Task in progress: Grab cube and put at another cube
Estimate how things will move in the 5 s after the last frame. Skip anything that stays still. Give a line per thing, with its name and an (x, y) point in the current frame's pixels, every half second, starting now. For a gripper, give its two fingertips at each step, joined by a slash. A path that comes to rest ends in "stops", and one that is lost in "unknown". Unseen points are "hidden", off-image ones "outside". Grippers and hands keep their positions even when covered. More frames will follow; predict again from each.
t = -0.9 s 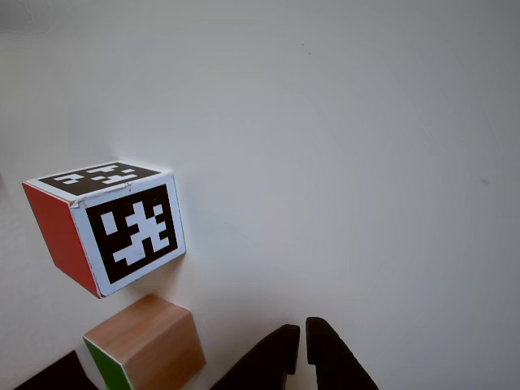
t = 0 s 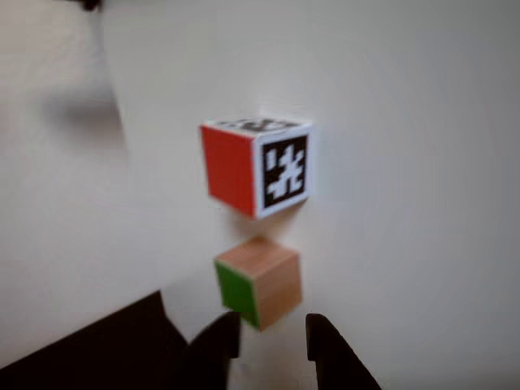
wooden cube with green top: (259, 282) (230, 264) (202, 255) (181, 268) (166, 295) (170, 325) (197, 340) (218, 333) stops
black robot gripper: (236, 313)/(312, 315) (102, 330)/(313, 315) (20, 342)/(313, 314) (18, 346)/(313, 314) (19, 347)/(313, 314) (37, 341)/(313, 314) (93, 327)/(313, 314) (124, 322)/(313, 314) stops

